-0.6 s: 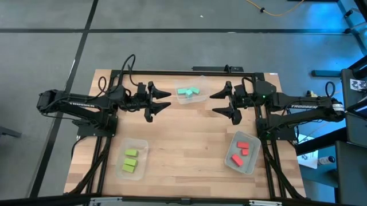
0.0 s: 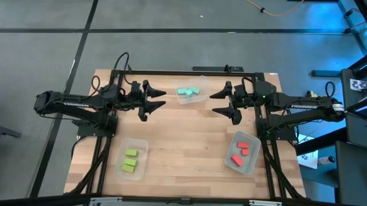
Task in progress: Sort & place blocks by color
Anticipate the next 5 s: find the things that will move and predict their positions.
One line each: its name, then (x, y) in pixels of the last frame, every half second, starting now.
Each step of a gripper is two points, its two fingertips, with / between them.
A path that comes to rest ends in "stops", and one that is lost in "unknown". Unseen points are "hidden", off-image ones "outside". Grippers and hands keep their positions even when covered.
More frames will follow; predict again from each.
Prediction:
robot's left gripper: (167, 93)/(167, 102) (156, 95)/(156, 98) (147, 99)/(147, 99) (141, 102)/(141, 102) (144, 112)/(144, 112) (141, 115)/(141, 115) stops
robot's right gripper: (212, 109)/(210, 97) (212, 109)/(210, 97) (212, 109)/(210, 97) (212, 109)/(210, 97) (212, 108)/(210, 98) (213, 106)/(212, 102) (230, 107)/(230, 107) (237, 116)/(237, 116) (234, 122)/(234, 122) (234, 128)/(234, 127) (234, 128)/(234, 127)

